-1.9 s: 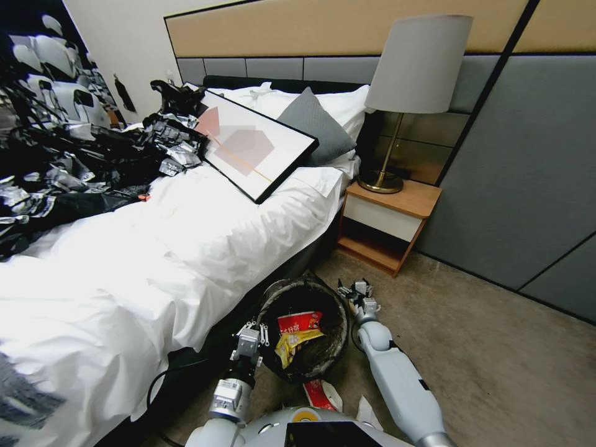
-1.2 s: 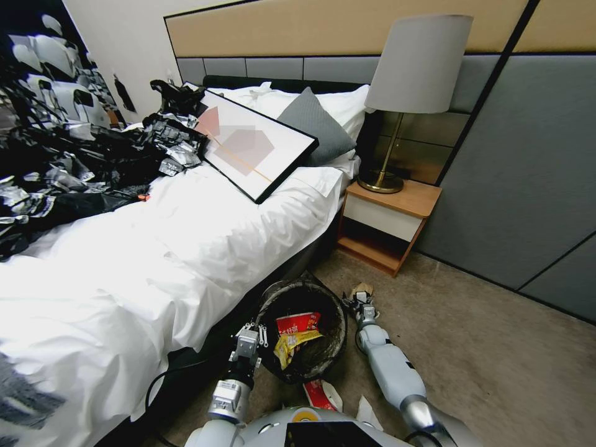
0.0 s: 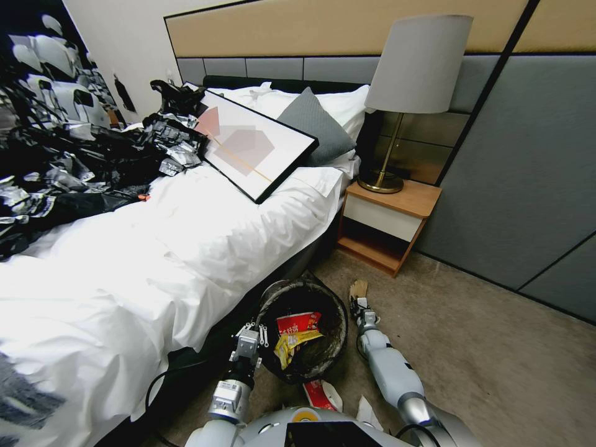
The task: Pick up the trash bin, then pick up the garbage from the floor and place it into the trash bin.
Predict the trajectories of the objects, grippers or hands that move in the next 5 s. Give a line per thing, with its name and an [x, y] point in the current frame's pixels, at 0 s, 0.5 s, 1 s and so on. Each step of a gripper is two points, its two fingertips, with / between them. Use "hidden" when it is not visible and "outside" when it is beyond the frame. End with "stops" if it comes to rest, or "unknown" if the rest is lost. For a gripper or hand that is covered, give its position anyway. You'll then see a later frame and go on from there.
crumpled brown paper: [359, 291] [356, 291] [359, 268] [348, 240] [312, 244] [300, 286] [313, 298] [314, 303] [315, 307] [315, 310] [313, 312]
robot's right gripper: [356, 297]/[351, 297] [355, 298]/[355, 298] [358, 283]/[358, 283] [367, 241]/[367, 241] [327, 265]/[327, 265] [309, 310]/[309, 310] [315, 321]/[315, 321] [313, 326]/[313, 326] [317, 323]/[303, 337] [323, 324]/[297, 356] [339, 302]/[305, 337]

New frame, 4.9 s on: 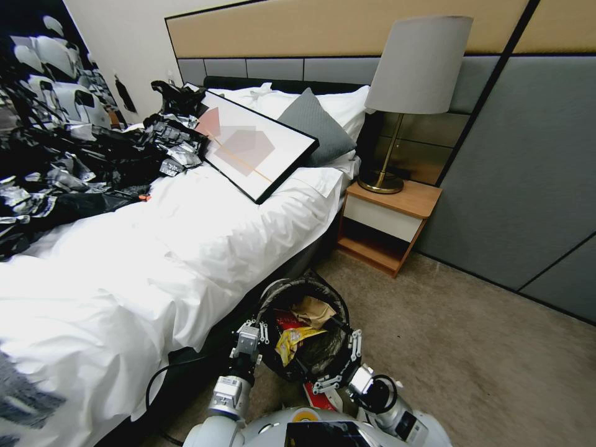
black lined trash bin: [304, 327] [302, 327] [301, 327] [301, 327] [301, 326] [301, 326] [301, 326] [299, 324] [294, 319] [288, 314] [289, 314]
crumpled brown paper: [314, 312] [312, 312] [311, 312] [311, 311] [311, 311] [311, 311] [311, 311] [310, 309] [305, 304] [300, 299] [301, 299]
white tissue: [369, 417] [369, 417] [369, 417] [369, 417] [366, 412] [362, 397] [358, 381] stops
flattened red paper cup: [322, 398] [322, 398] [322, 398] [322, 398] [323, 394] [324, 383] [324, 370] stops
robot's left gripper: [265, 306]/[265, 306] [263, 306]/[264, 306] [263, 306]/[263, 306] [263, 306]/[264, 306] [263, 306]/[263, 306] [263, 305]/[263, 306] [262, 305]/[263, 305] [262, 304]/[262, 304] [254, 299]/[254, 299] [249, 296]/[249, 296] [250, 296]/[250, 296]
robot's right gripper: [329, 313]/[298, 349] [410, 268]/[363, 283] [430, 285]/[387, 291] [433, 281]/[390, 285] [429, 282]/[387, 286] [427, 282]/[385, 287] [427, 281]/[385, 286] [428, 278]/[386, 284] [408, 277]/[372, 281] [373, 306]/[347, 315] [371, 349]/[349, 363]

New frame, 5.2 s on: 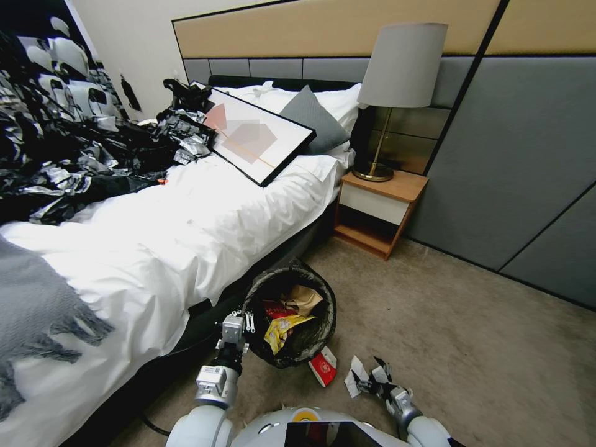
black lined trash bin: [290, 315] [292, 315] [292, 315] [293, 315] [293, 315] [293, 315] [293, 316] [296, 319] [299, 322] [302, 324] [304, 324]
crumpled brown paper: [302, 300] [304, 300] [304, 300] [305, 300] [305, 300] [305, 301] [305, 302] [308, 305] [312, 307] [315, 309] [317, 309]
white tissue: [358, 377] [358, 377] [355, 377] [354, 375] [354, 368] [356, 348] [358, 329] [359, 241] [293, 308] [297, 310] [301, 312]
robot's left gripper: [251, 296]/[252, 296] [252, 296]/[253, 296] [253, 297]/[253, 297] [254, 296]/[255, 296] [254, 296]/[255, 296] [254, 296]/[255, 296] [255, 297]/[256, 298] [258, 301]/[259, 301] [260, 302]/[261, 302] [265, 303]/[265, 303] [266, 304]/[266, 304]
robot's right gripper: [374, 360]/[352, 373] [375, 365]/[355, 379] [369, 364]/[350, 380] [361, 368]/[349, 379] [356, 371]/[354, 372] [356, 364]/[356, 364] [358, 322]/[358, 322] [355, 246]/[355, 246] [299, 311]/[299, 311] [297, 319]/[297, 319] [302, 312]/[302, 313]

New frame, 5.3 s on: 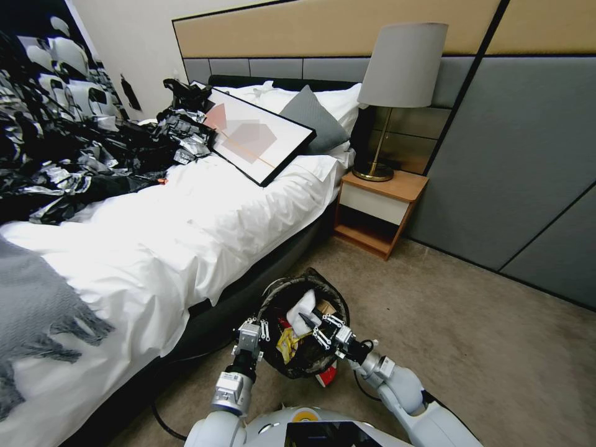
black lined trash bin: [304, 324] [304, 324] [304, 324] [301, 323] [297, 321] [293, 318] [289, 315] [288, 314] [288, 316] stops
crumpled brown paper: [317, 309] [317, 310] [317, 312] [315, 313] [313, 311] [309, 308] [305, 304] [304, 304] [304, 306] [305, 308] [307, 310]
robot's left gripper: [266, 304]/[266, 304] [266, 304]/[267, 304] [265, 304]/[266, 304] [262, 303]/[262, 303] [259, 301]/[259, 301] [254, 299]/[254, 299] [249, 296]/[250, 297] [249, 296]/[249, 296] [250, 297]/[250, 297] stops
robot's right gripper: [306, 307]/[300, 316] [315, 302]/[297, 327] [322, 286]/[297, 317] [399, 238]/[353, 255] [422, 268]/[378, 275] [413, 273]/[373, 279] [378, 288]/[350, 296] [357, 326]/[337, 341] [348, 351]/[333, 374] [339, 358]/[327, 382] [338, 354]/[326, 377]

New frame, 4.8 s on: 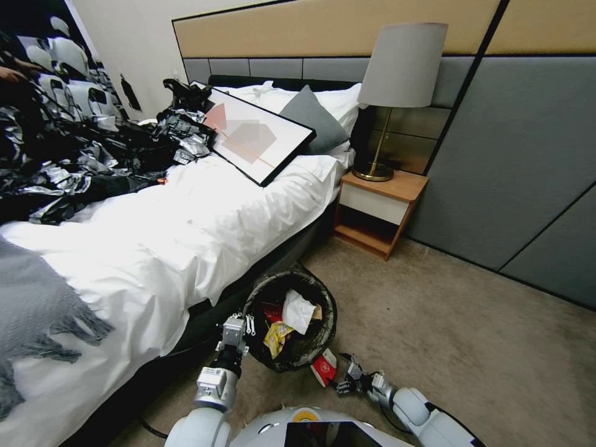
flattened red paper cup: [323, 366] [323, 366] [323, 368] [327, 366] [332, 359] [347, 322] [360, 240] [309, 272] [285, 304] [293, 305] [292, 310]
robot's right gripper: [339, 356]/[326, 380] [335, 351]/[325, 373] [327, 354]/[322, 363] [326, 355]/[325, 355] [332, 349]/[332, 349] [351, 310]/[351, 310] [363, 236]/[363, 236] [315, 267]/[315, 267] [292, 297]/[292, 297] [298, 298]/[298, 298] [304, 300]/[297, 310]

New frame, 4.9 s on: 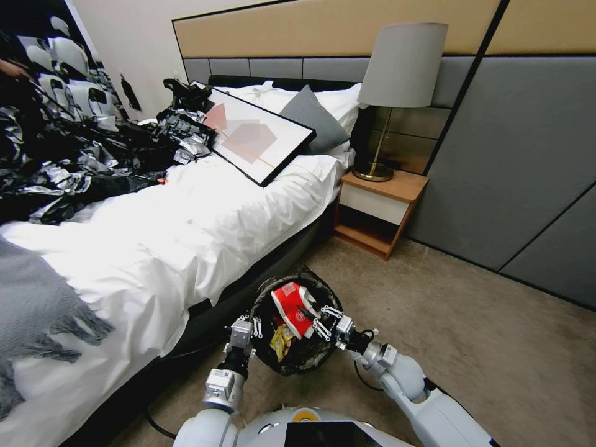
black lined trash bin: [297, 322] [298, 323] [298, 323] [297, 323] [295, 325] [294, 328] [292, 331] stops
crumpled brown paper: [312, 314] [313, 315] [313, 315] [312, 315] [310, 317] [309, 320] [307, 323] stops
flattened red paper cup: [295, 309] [281, 313] [278, 314] [277, 315] [276, 316] [274, 319] [273, 322] stops
robot's right gripper: [303, 301]/[298, 308] [310, 296]/[295, 319] [317, 283]/[295, 317] [409, 244]/[367, 251] [423, 264]/[381, 268] [419, 263]/[378, 267] [413, 258]/[373, 263] [410, 255]/[371, 261] [409, 255]/[369, 262] [407, 251]/[366, 259] [403, 251]/[363, 260]

